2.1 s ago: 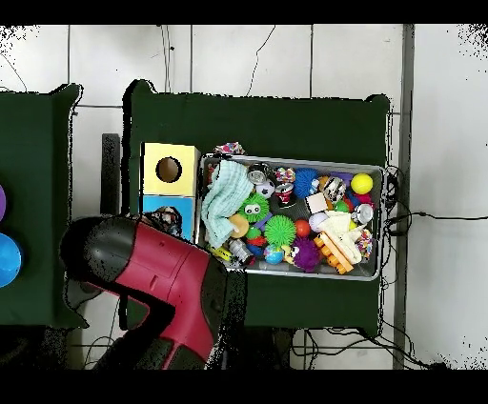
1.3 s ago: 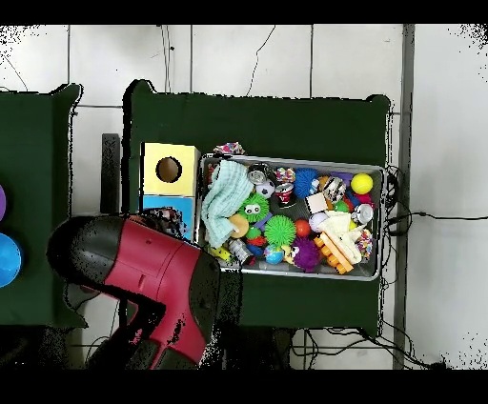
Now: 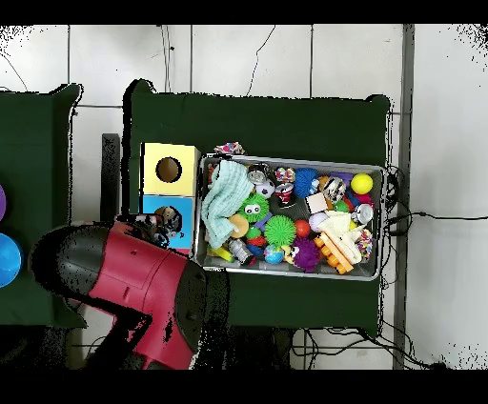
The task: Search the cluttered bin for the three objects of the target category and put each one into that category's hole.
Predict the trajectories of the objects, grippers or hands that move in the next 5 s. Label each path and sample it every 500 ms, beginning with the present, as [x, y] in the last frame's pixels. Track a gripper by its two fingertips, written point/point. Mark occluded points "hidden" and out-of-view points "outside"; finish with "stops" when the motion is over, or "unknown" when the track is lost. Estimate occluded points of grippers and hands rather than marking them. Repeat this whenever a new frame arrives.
crushed silver-blue can: [162, 230] [145, 242] [144, 242] [146, 244] [149, 250] [158, 259] [169, 260] [172, 255] [170, 250] [168, 247] [167, 246]
gripper: [169, 236]/[169, 238] [146, 246]/[146, 248] [143, 242]/[143, 244] [150, 246]/[150, 248] [152, 254]/[152, 255] [159, 264]/[159, 266] [168, 261]/[167, 263] [174, 258]/[173, 260] [177, 252]/[177, 253] stops

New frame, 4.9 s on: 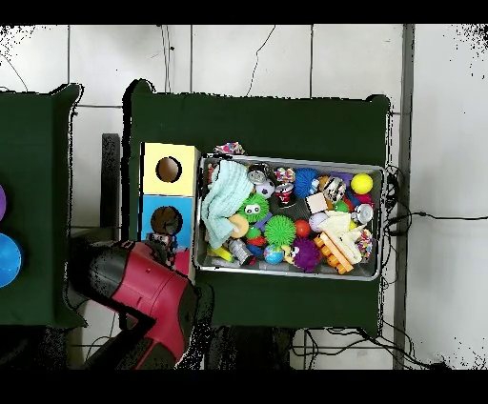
crushed silver-blue can: [168, 247] [163, 245] [159, 244] [154, 243] [148, 240] [136, 240] [131, 244] [135, 255] [142, 259] [151, 258] [162, 256]
gripper: [177, 250]/[177, 251] [169, 246]/[169, 247] [166, 245]/[166, 246] [163, 240]/[162, 242] [154, 242]/[154, 243] [139, 244]/[138, 245] [134, 244]/[133, 246] [136, 255]/[136, 256] [147, 260]/[146, 261] [155, 261]/[154, 262] [166, 258]/[166, 260]

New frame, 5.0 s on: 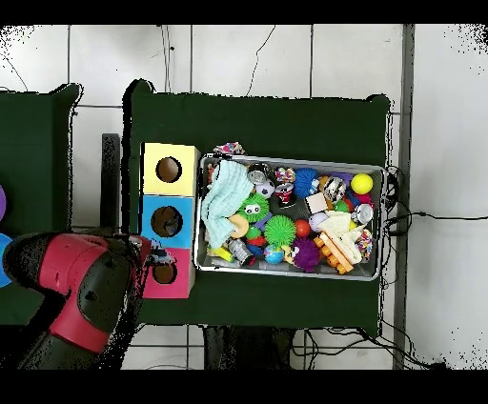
crushed silver-blue can: [162, 256] [172, 246] [173, 245] [174, 243] [174, 241] [174, 240] [173, 237] [171, 229] [169, 224] stops
gripper: [166, 258]/[166, 260] [177, 249]/[176, 251] [180, 250]/[180, 252] [180, 248]/[180, 249] [180, 245]/[179, 247] [179, 245]/[179, 246] [180, 242]/[180, 244] [176, 232]/[175, 233] [172, 227]/[172, 228] [174, 226]/[174, 228] [175, 224]/[175, 230]

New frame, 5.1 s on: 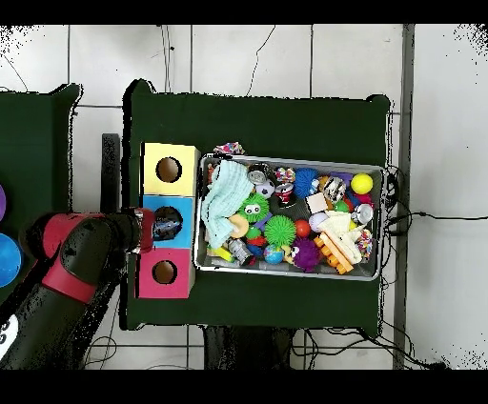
gripper: [176, 219]/[175, 235] [177, 220]/[176, 236] [179, 221]/[178, 237] [177, 222]/[176, 238] [167, 220]/[165, 237] [151, 216]/[147, 232] [163, 218]/[156, 235] [214, 236]/[208, 254] [263, 246]/[259, 264] [289, 230]/[287, 246] [271, 236]/[272, 252]

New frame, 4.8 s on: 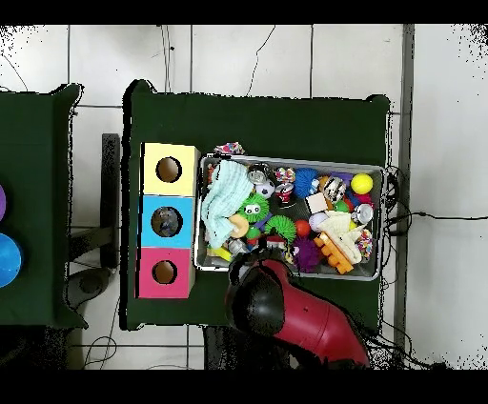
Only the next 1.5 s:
gripper: [278, 235]/[277, 250] [265, 236]/[266, 252] [265, 236]/[266, 251] [268, 243]/[270, 258]

